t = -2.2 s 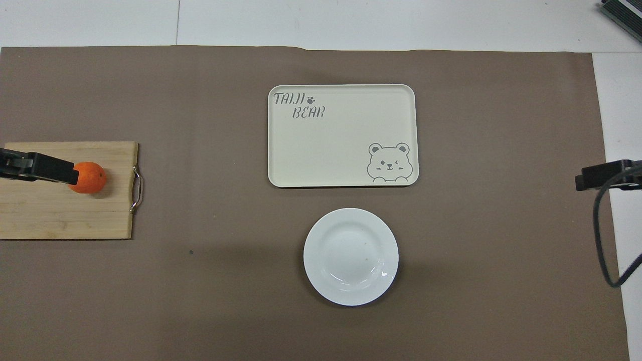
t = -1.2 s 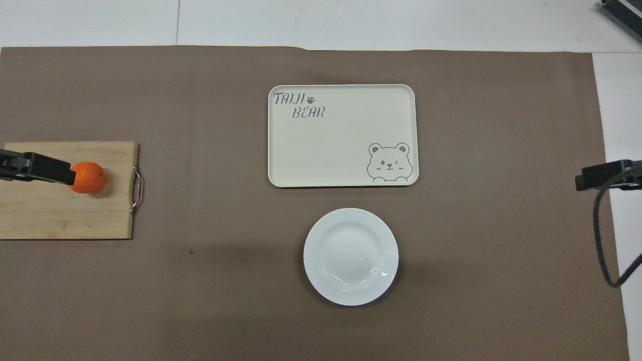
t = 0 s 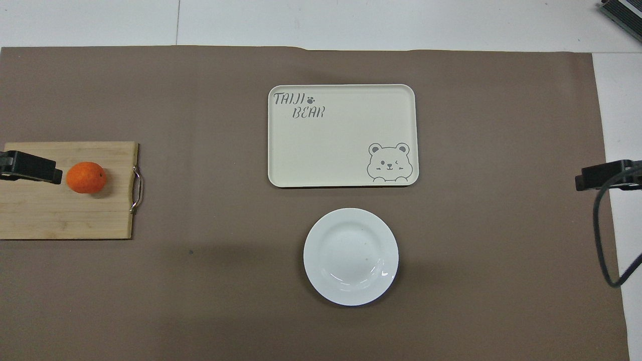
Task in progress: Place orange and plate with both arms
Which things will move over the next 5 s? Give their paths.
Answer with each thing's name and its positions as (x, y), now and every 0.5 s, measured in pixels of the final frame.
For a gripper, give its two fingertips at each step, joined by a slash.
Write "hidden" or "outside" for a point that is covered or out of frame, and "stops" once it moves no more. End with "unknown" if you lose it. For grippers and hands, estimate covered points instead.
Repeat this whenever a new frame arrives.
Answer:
orange: (86, 178) (86, 178) (86, 178) (86, 178) (86, 178) (85, 177) (71, 164) (42, 152) (29, 153) (48, 154) (117, 169)
robot's left gripper: (50, 174)/outside (34, 160)/outside (51, 160)/(4, 162) (84, 167)/(44, 172) (100, 175)/(63, 180) (105, 177)/(74, 181) (93, 165)/(63, 169) (64, 151)/(29, 154) (43, 157)/(2, 158) (106, 163)/(64, 162) (179, 179)/(137, 180)

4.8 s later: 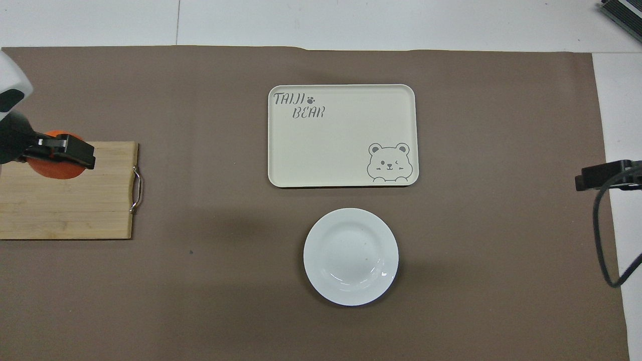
orange: (57, 155) (192, 186) (260, 217) hidden hidden hidden (345, 259) stops
robot's left gripper: (146, 168)/(104, 168) (220, 190)/(180, 191) (281, 217)/(246, 218) (328, 237)/(297, 238) (349, 249)/(320, 252) (360, 247)/(325, 253) (308, 204)/(268, 211) (243, 166)/(200, 170) (169, 154)/(123, 155) (119, 156)/(70, 155) (89, 159)/(37, 159)

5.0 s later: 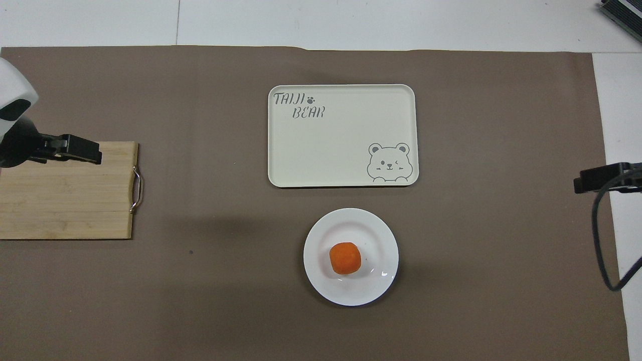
orange: (345, 259) (345, 259) (345, 259) (345, 259) (345, 259) (345, 259) (345, 259) (338, 234) (368, 197) (370, 155) (354, 129)
white round plate: (351, 257) (351, 257) (351, 257) (351, 257) (351, 257) (351, 257) (351, 257) (346, 251) (353, 211) (353, 170) (352, 143)
robot's right gripper: (632, 187)/(574, 186) (542, 187)/(500, 184) (456, 191)/(426, 187) (409, 209)/(390, 206) (396, 233)/(382, 230) (382, 245)/(365, 242) (377, 251)/(368, 250) (373, 249)/(372, 248) (381, 212)/(380, 212) (380, 155)/(379, 154) (383, 141)/(382, 141)

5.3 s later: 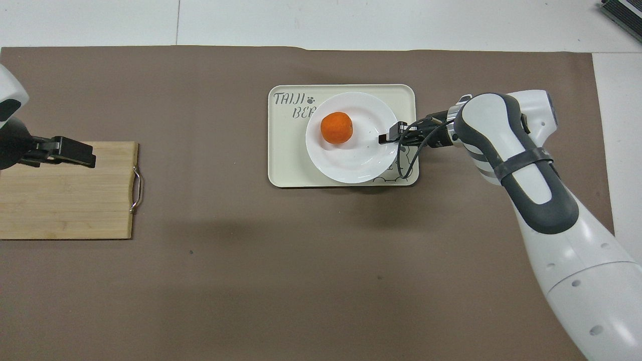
orange: (336, 127) (333, 146) (323, 144) (327, 151) stops
robot's right gripper: (380, 140)/(379, 140) (375, 140)/(374, 139) (371, 139)/(370, 138) (377, 141)/(366, 138) (419, 132)/(392, 127) (468, 122)/(432, 115) (534, 138)/(493, 125) (577, 160)/(533, 150) (627, 171)/(572, 163) (613, 168)/(558, 165) (617, 169)/(561, 169)

